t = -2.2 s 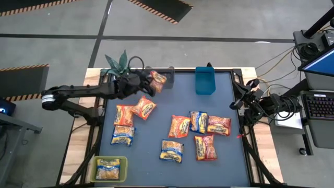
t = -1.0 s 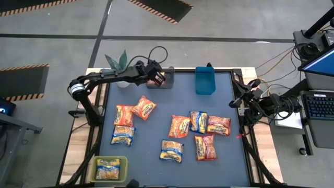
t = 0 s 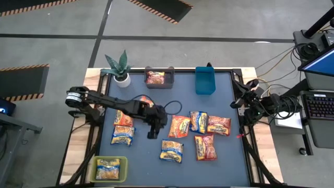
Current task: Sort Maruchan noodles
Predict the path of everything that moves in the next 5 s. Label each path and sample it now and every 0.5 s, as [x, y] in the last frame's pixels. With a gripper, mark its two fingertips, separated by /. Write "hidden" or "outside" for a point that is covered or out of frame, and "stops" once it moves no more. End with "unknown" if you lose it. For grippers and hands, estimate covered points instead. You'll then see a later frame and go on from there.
blue noodle packet: [198, 122] [198, 122] [198, 122] [198, 122] [191, 115] [182, 108] [182, 107] stops
orange noodle packet: [179, 126] [179, 126] [179, 126] [179, 126] [176, 126] [172, 125] stops
robot's left gripper: [163, 127]/[163, 127] [162, 125]/[162, 125] [163, 116]/[163, 116] [164, 119]/[164, 119] [163, 123]/[163, 123] [167, 121]/[167, 121] [173, 112]/[173, 112] [174, 108]/[174, 108] stops
robot's right gripper: [231, 82]/[231, 82] [217, 98]/[217, 98] [203, 108]/[203, 108] [205, 122]/[205, 122] [199, 123]/[199, 123] [179, 108]/[179, 108] [191, 109]/[191, 109] [195, 107]/[195, 107] [191, 108]/[195, 106] [181, 109]/[185, 107] [179, 110]/[181, 108]

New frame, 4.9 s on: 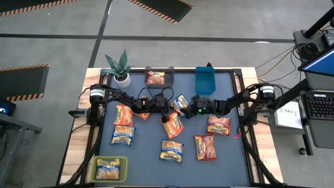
blue noodle packet: [181, 105] [180, 104] [176, 108] [173, 112] [173, 113] [175, 113] [175, 115] [171, 121] [143, 136] [131, 158] [123, 166]
robot's left gripper: [172, 108]/[172, 108] [174, 109]/[174, 109] [163, 104]/[163, 105] [163, 106]/[161, 116] [171, 108]/[169, 117] [170, 111]/[170, 113] [171, 110]/[170, 112] [168, 121]/[168, 122] [141, 133]/[141, 134] [129, 153]/[130, 154] [119, 169]/[121, 170]
robot's right gripper: [178, 110]/[181, 108] [179, 109]/[180, 107] [178, 113]/[178, 109] [175, 116]/[175, 112] [175, 117]/[175, 113] [175, 117]/[175, 113] [175, 118]/[176, 109] [189, 110]/[190, 97] [192, 109]/[193, 96] stops

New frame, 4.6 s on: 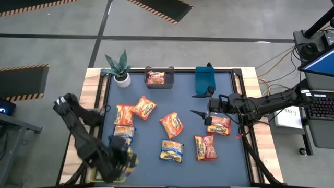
blue noodle packet: [129, 163] [121, 166] [117, 169] [119, 170] stops
robot's left gripper: [127, 158]/[129, 159] [116, 167]/[117, 167] [114, 163]/[116, 163] [120, 163]/[121, 163] [119, 163]/[124, 165] [118, 161]/[125, 165] [139, 145]/[141, 151] [142, 123]/[143, 125] [152, 124]/[152, 124] [141, 108]/[141, 108] [141, 108]/[141, 108]
robot's right gripper: [192, 109]/[193, 96] [192, 109]/[193, 96] [192, 109]/[193, 96] [192, 109]/[193, 97] [192, 109]/[193, 97] [192, 109]/[193, 97] [192, 109]/[193, 97] [192, 109]/[193, 97] [192, 104]/[194, 93] [187, 95]/[189, 88] [184, 92]/[184, 90]

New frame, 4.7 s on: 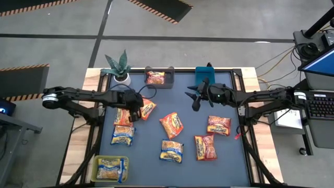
orange noodle packet: [144, 108] [146, 107] [148, 106] [150, 105] [150, 105] [149, 105] [149, 105] [149, 105] [149, 105] [154, 104] [165, 103]
robot's left gripper: [139, 108]/[139, 108] [147, 108]/[147, 108] [147, 106]/[147, 106] [148, 108]/[148, 108] [146, 109]/[146, 109] [145, 111]/[145, 111] [146, 112]/[146, 112] [146, 112]/[146, 112] [145, 111]/[145, 111] [145, 104]/[145, 104] [145, 97]/[145, 97]
robot's right gripper: [185, 91]/[187, 87] [184, 92]/[184, 91] [178, 95]/[178, 95] [166, 98]/[166, 97] [161, 99]/[161, 99] [158, 101]/[162, 97] [153, 103]/[158, 98] [149, 102]/[152, 99] [150, 101]/[151, 100] [152, 96]/[153, 95] [170, 92]/[170, 90]

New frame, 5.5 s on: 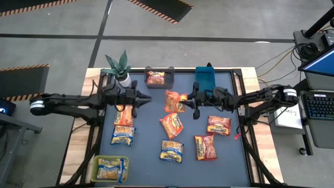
orange noodle packet: [176, 101] [175, 104] [174, 106] [174, 106] [174, 106] [174, 105] [174, 105] [173, 105] [178, 97] [192, 81] [204, 71]
robot's left gripper: [152, 98]/[152, 100] [161, 97]/[160, 108] [167, 100]/[165, 110] [171, 103]/[170, 109] [171, 105]/[170, 107] [170, 104]/[169, 107] [170, 103]/[170, 106] [170, 103]/[170, 106] [170, 99]/[169, 107] [158, 94]/[157, 105] [154, 95]/[154, 105]
robot's right gripper: [180, 100]/[180, 98] [179, 105]/[179, 103] [179, 104]/[179, 102] [179, 104]/[179, 102] [179, 105]/[178, 102] [180, 102]/[181, 93] [176, 102]/[177, 94] [173, 103]/[173, 99] [177, 98]/[177, 95] [193, 75]/[193, 73] [204, 66]/[205, 64]

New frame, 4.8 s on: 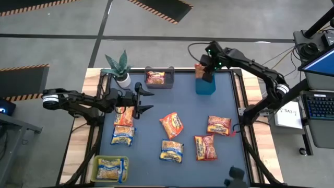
robot's left gripper: [154, 95]/[153, 105] [155, 94]/[155, 104] [156, 94]/[156, 104] [156, 93]/[156, 104] [157, 94]/[156, 104] [158, 97]/[158, 106] [156, 104]/[156, 112] [159, 112]/[158, 116] [165, 124]/[165, 124] [165, 127]/[165, 127] [164, 127]/[164, 127]
robot's right gripper: [202, 69]/[202, 67] [203, 66]/[203, 65] [203, 70]/[204, 68] [203, 67]/[205, 62] [198, 70]/[200, 66] [186, 97]/[186, 94] [180, 105]/[181, 101] [182, 113]/[184, 111] [181, 123]/[183, 121] [180, 123]/[183, 120] [173, 123]/[178, 119]

